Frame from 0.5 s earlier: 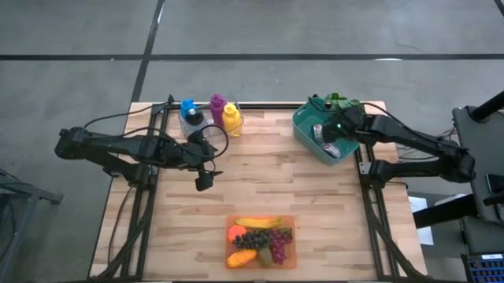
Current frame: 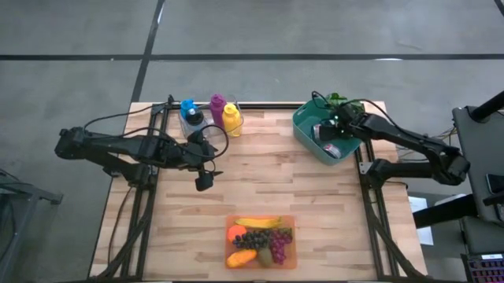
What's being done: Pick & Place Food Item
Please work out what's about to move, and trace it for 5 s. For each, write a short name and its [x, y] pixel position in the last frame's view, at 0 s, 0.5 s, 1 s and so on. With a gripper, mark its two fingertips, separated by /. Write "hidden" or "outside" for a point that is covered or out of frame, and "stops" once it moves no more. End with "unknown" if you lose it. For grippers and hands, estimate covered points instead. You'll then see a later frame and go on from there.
robot's left gripper: [218, 151]/[222, 172] [218, 151]/[222, 172] [218, 151]/[222, 172] [218, 151]/[222, 172] [218, 151]/[222, 172] [218, 151]/[222, 171] [220, 144]/[224, 166] [205, 160]/[202, 186] [218, 161]/[216, 186] [209, 152]/[209, 172] [205, 155]/[205, 174]
robot's right gripper: [332, 132]/[337, 131] [328, 134]/[338, 133] [325, 135]/[341, 133] [323, 136]/[340, 134] [314, 123]/[328, 122] [310, 121]/[318, 116] [301, 144]/[300, 127] [304, 162]/[303, 140] [309, 179]/[304, 155] [322, 177]/[316, 153] [333, 171]/[327, 151]

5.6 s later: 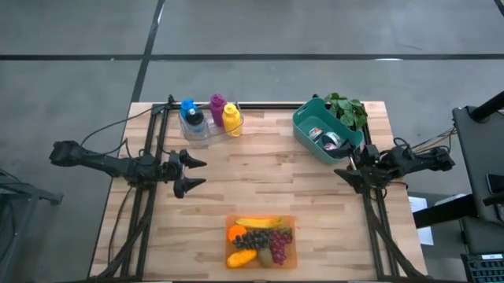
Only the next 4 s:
robot's right gripper: [335, 170]/[329, 152] [324, 170]/[322, 154] [320, 178]/[318, 161] stops

